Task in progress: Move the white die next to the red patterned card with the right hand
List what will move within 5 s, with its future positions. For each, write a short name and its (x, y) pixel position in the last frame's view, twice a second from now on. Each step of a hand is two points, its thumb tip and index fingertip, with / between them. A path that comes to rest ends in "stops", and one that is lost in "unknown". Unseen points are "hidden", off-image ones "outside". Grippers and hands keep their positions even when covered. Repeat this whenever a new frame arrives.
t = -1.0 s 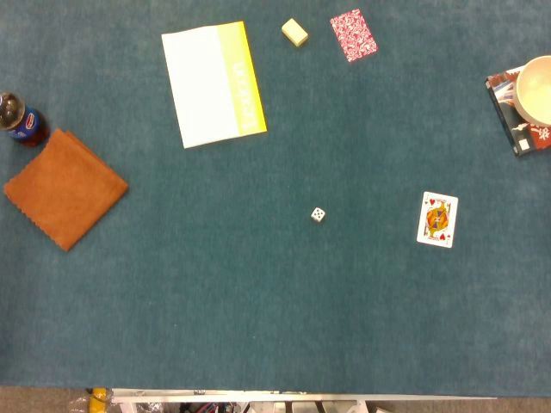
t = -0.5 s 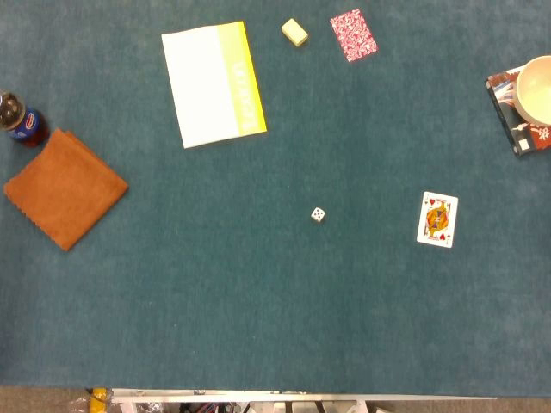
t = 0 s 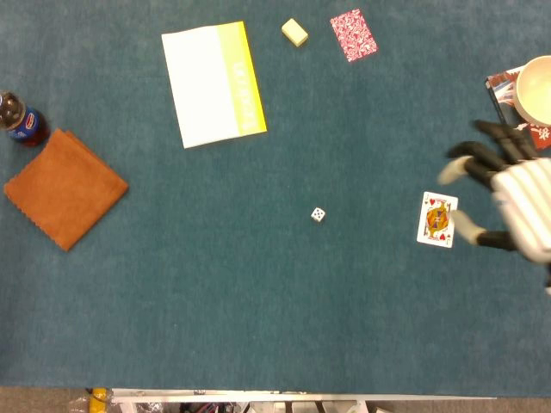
white die: (318, 215) (318, 215) (318, 215) (318, 215) (318, 215) (318, 216) (319, 213) (342, 185) (307, 154) (335, 89) (337, 90)
right robot hand: (452, 213)/(441, 181) (369, 213)/(358, 186) (321, 222)/(308, 200) (322, 220)/(311, 202) (326, 225)/(314, 206) (321, 224)/(313, 209) (320, 221)/(314, 208) (342, 195)/(338, 179) (329, 152)/(311, 91) (365, 159)/(346, 95) (464, 182)/(455, 119)

